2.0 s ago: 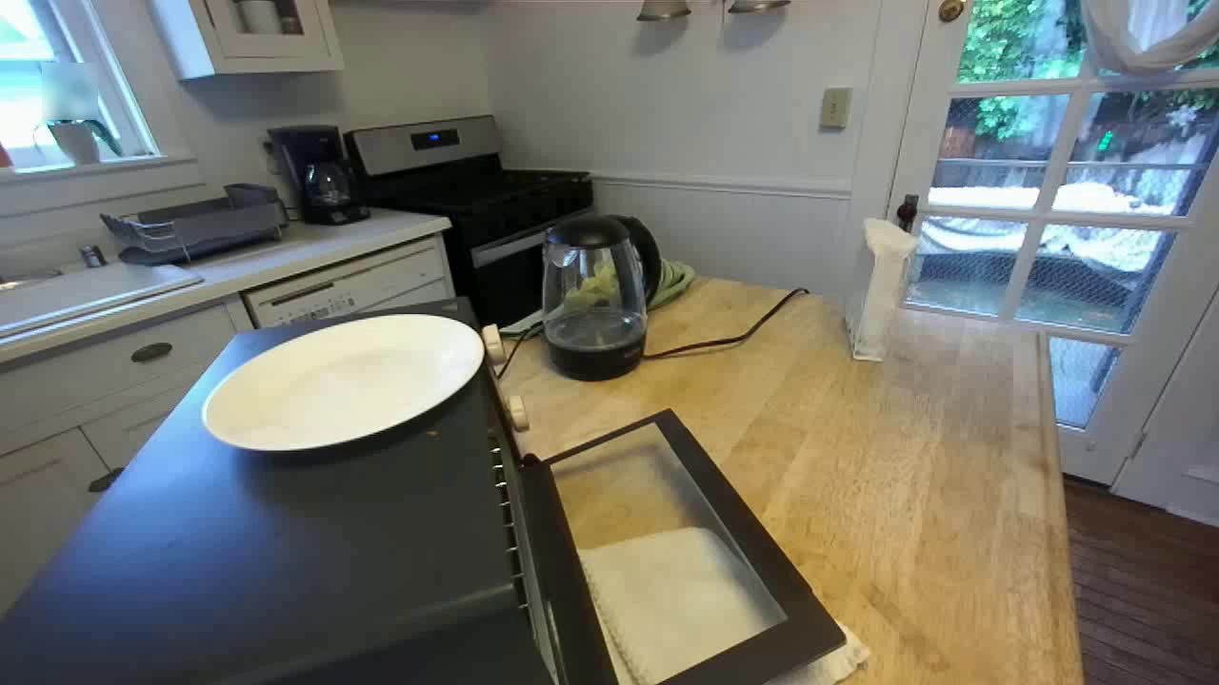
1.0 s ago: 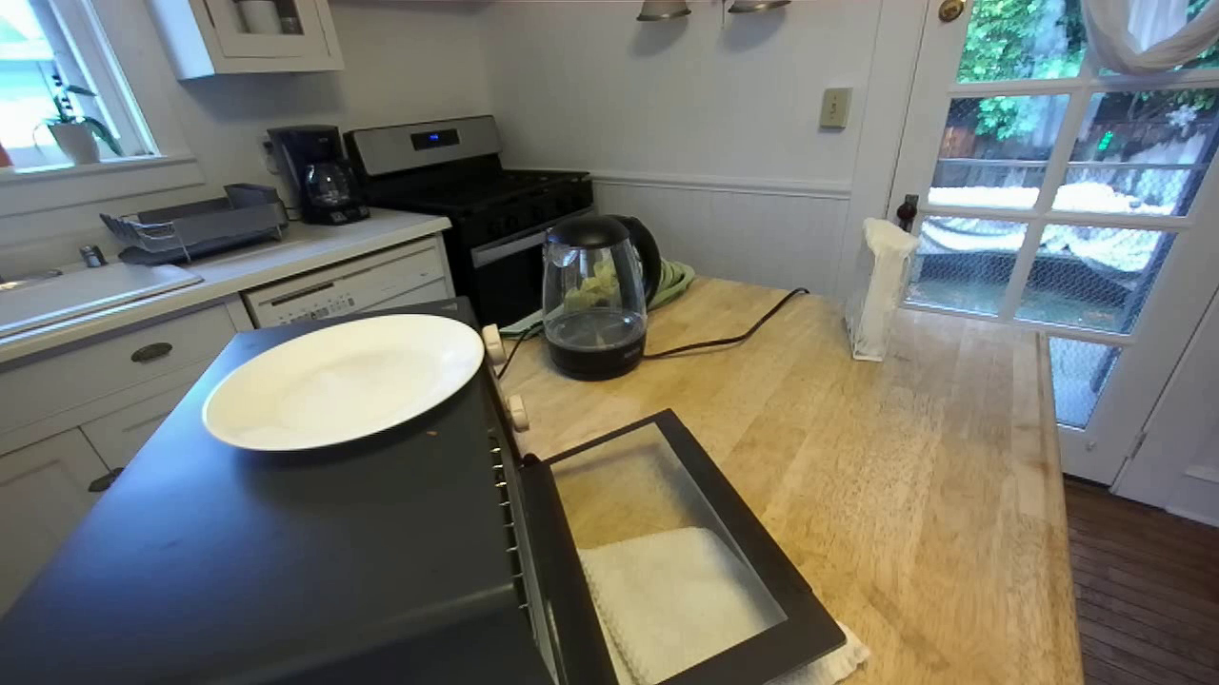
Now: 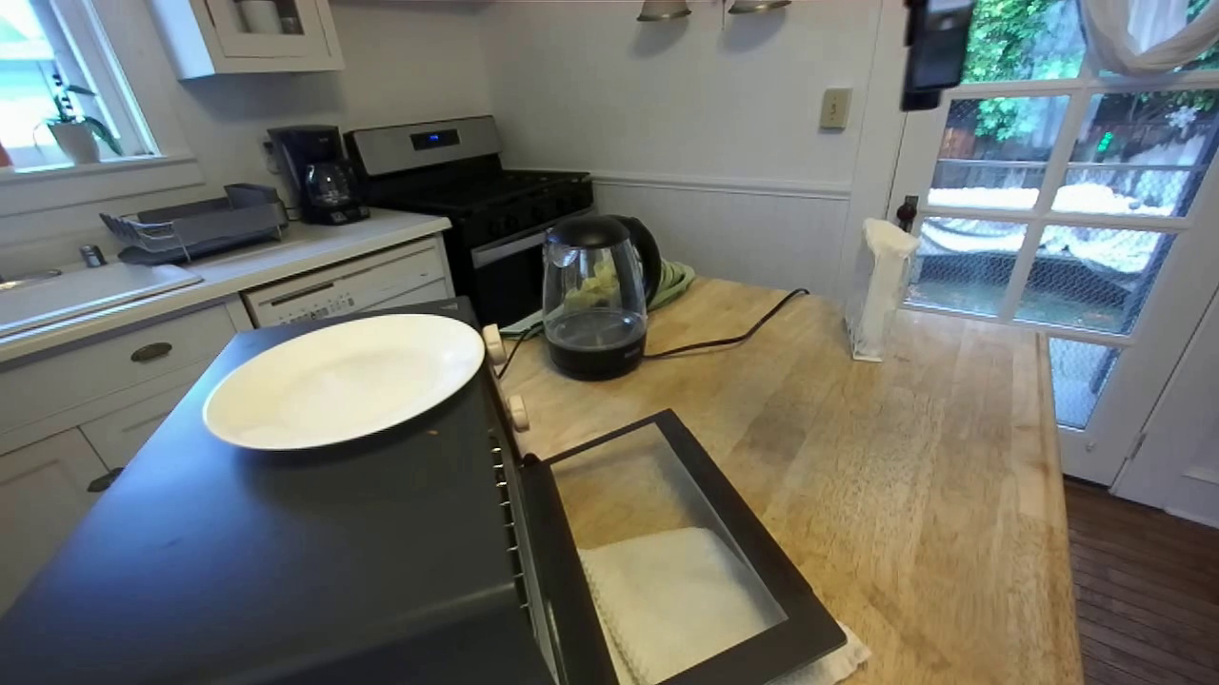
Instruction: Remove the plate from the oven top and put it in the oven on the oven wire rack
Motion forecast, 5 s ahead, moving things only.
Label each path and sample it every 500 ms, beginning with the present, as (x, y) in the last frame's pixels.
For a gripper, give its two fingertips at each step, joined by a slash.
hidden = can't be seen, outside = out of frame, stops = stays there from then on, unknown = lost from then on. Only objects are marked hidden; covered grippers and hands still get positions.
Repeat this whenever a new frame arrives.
gripper: (926, 106)/(938, 90) (718, 175)/(684, 135) (579, 243)/(513, 201) (563, 242)/(495, 198) (559, 244)/(491, 202) (535, 286)/(466, 249) (492, 318)/(416, 284) (465, 327)/(387, 291) (444, 329)/(364, 291) (437, 345)/(367, 312) (428, 354)/(376, 330)

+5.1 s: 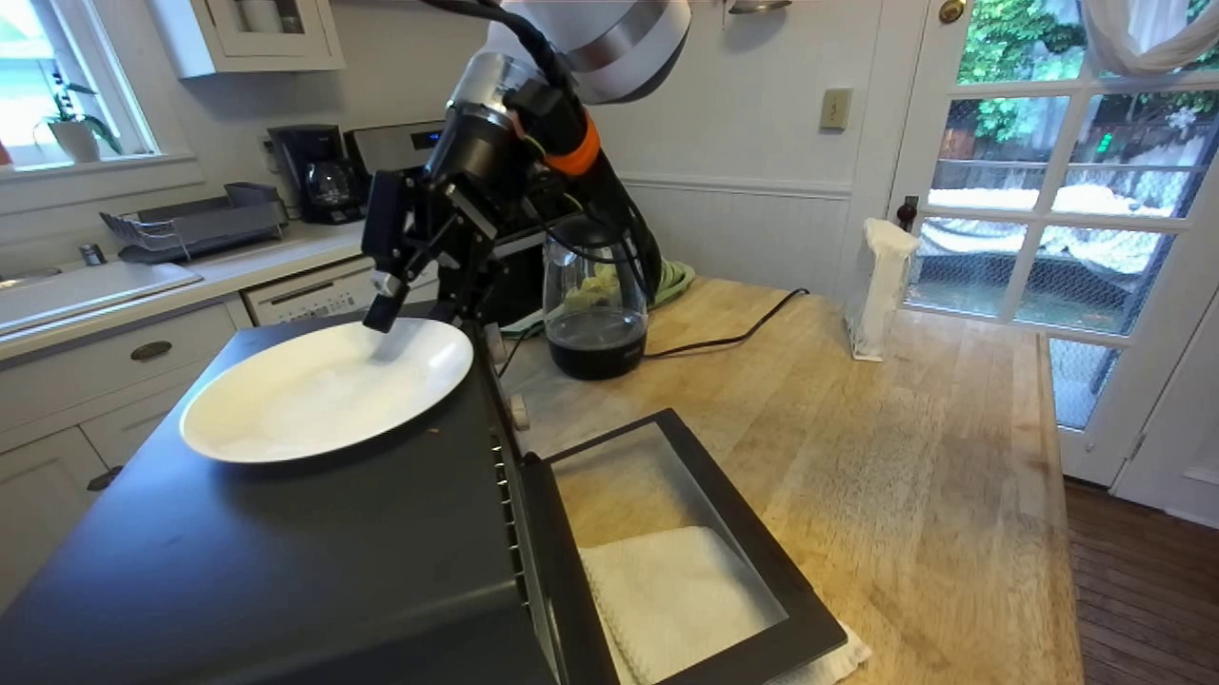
white plate: (328, 390) (295, 404) (277, 378) (326, 283) (514, 314) (616, 373) (613, 440) (564, 461) (516, 474) (474, 484) (432, 493)
gripper: (425, 356)/(379, 335) (407, 356)/(399, 352) (384, 326)/(380, 323) (436, 269)/(433, 264) (585, 296)/(584, 292) (674, 349)/(672, 346) (665, 400)/(663, 397) (620, 414)/(618, 412) (580, 425)/(577, 423) (539, 443)/(536, 440) (502, 468)/(499, 466)

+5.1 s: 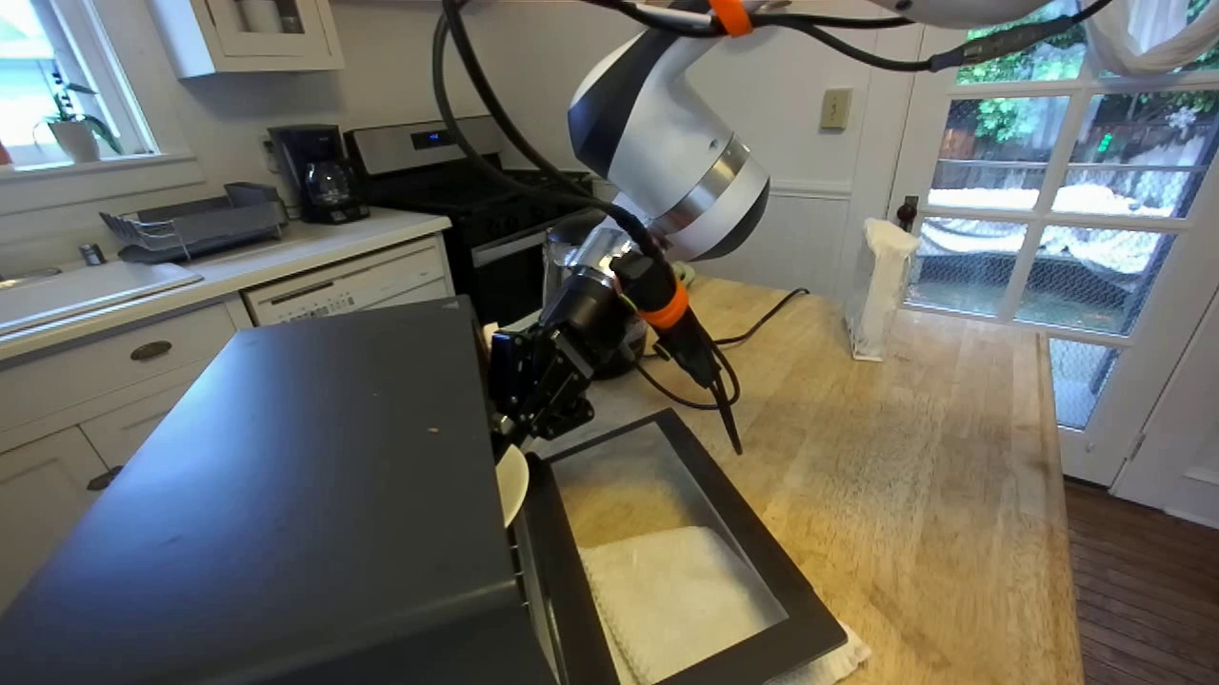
white plate: (427, 495) (416, 509) (427, 512) (440, 514) (451, 515) (445, 511) (439, 507) (429, 500) (419, 493) (414, 492) (408, 494)
oven wire rack: (388, 554) (388, 554) (405, 551) (423, 548) (438, 546) stops
gripper: (497, 471)/(494, 469) (484, 478)/(475, 472) (515, 486)/(473, 459) (532, 475)/(471, 429) (529, 469)/(467, 421) (529, 469)/(467, 421) (504, 449)/(470, 422) (488, 444)/(486, 442) (493, 446)/(491, 444) (497, 447)/(494, 445) (480, 451)/(478, 450)

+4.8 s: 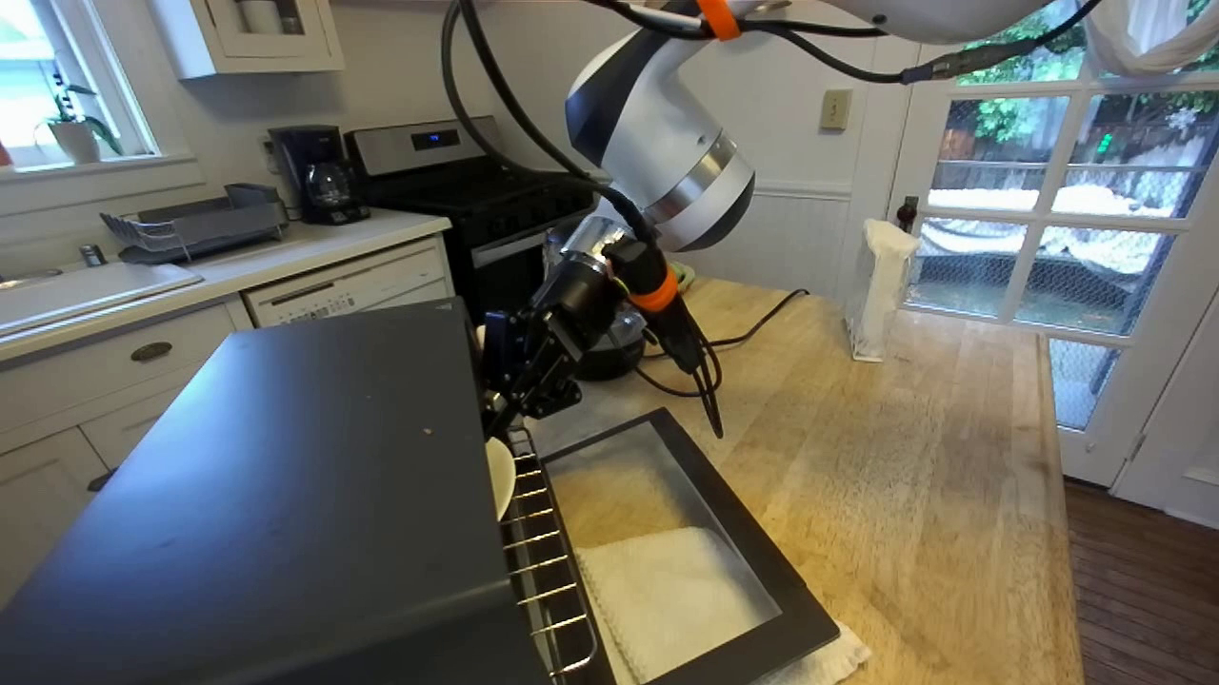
white plate: (411, 491) (407, 505) (412, 520) (417, 521) (417, 521) (417, 521) (417, 521) (417, 521) hidden hidden hidden
oven wire rack: (438, 546) (438, 546) (441, 545) (446, 542) (446, 542) (446, 542) (446, 542) (444, 543) (424, 547) (403, 552) (383, 556)
gripper: (487, 447)/(485, 446) (490, 466)/(472, 454) (517, 461)/(468, 425) (520, 449)/(466, 407) (506, 437)/(466, 406) (518, 446)/(501, 433) (558, 433)/(558, 433) (575, 460)/(574, 460) (569, 481)/(568, 481) (549, 494)/(548, 493) (514, 495)/(513, 495)

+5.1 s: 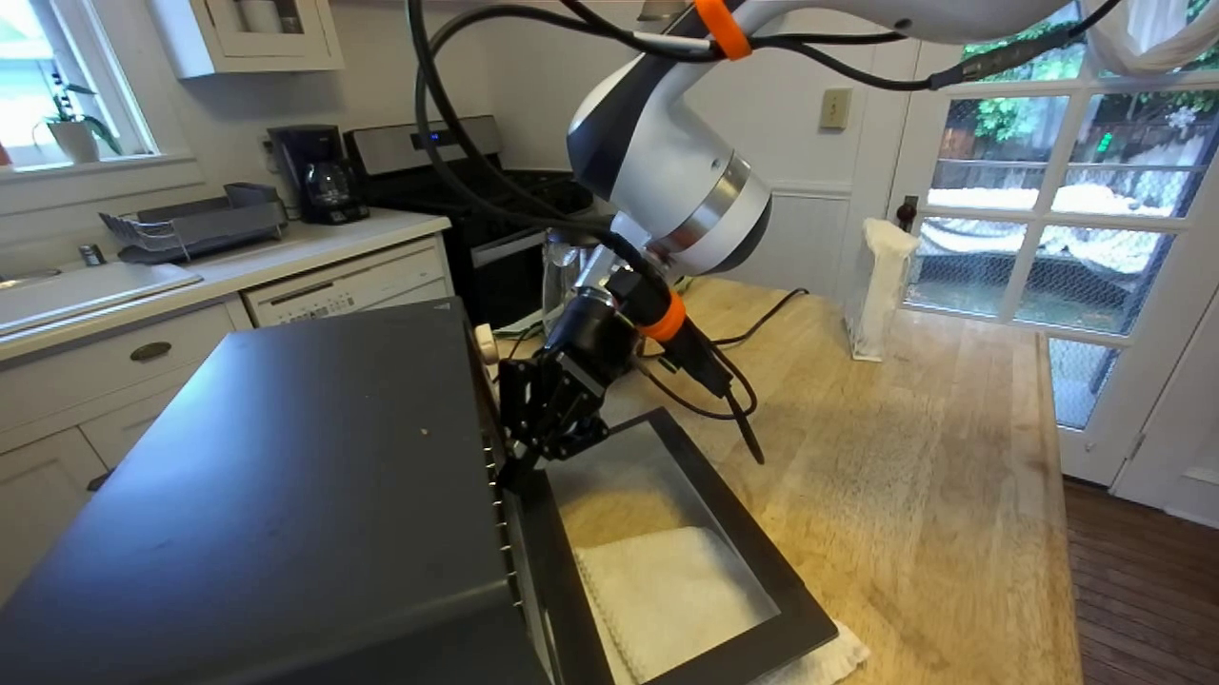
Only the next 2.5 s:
gripper: (511, 494)/(511, 494) (511, 495)/(511, 494) (526, 467)/(525, 466) (579, 379)/(578, 378) (694, 282)/(666, 281) (830, 146)/(786, 164)

